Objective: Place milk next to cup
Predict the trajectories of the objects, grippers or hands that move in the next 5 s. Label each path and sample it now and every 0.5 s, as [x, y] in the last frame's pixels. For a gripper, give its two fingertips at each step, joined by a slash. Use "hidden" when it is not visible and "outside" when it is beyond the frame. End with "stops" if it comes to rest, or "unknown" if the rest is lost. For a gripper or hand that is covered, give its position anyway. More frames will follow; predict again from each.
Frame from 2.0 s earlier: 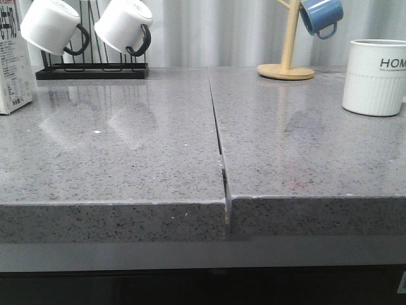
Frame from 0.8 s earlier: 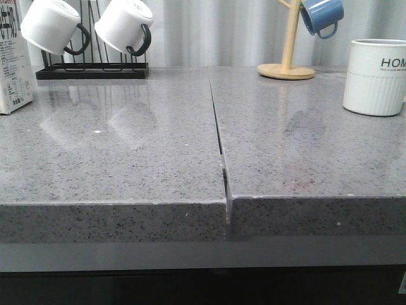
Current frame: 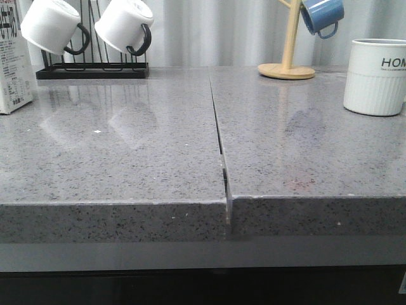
white ribbed HOME mug: [378, 78] [378, 75] [377, 72] [325, 47] [236, 63] [220, 86] stops
robot's right gripper: outside outside outside [361, 38]/[365, 38] [258, 73]/[261, 74] [250, 88]/[265, 89] [312, 61]/[327, 62] outside outside outside outside

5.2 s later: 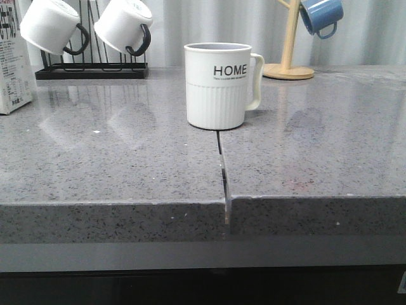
blue and white milk carton: [1, 53] [1, 53] [1, 53] [1, 51] [31, 41] [69, 28] [113, 45] [131, 58] [137, 61] stops
robot's left gripper: outside outside outside outside/[31, 46] [13, 12]/[48, 12] outside [123, 34]/[162, 25] [147, 47]/[187, 39] [147, 54]/[199, 43] [124, 41]/[184, 31] [74, 14]/[77, 14]

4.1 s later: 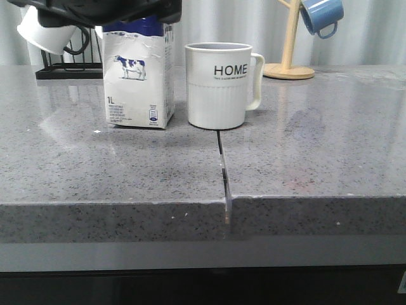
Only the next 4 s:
robot's left gripper: [143, 47]/[198, 37] [126, 35]/[182, 25] outside outside outside outside outside outside outside

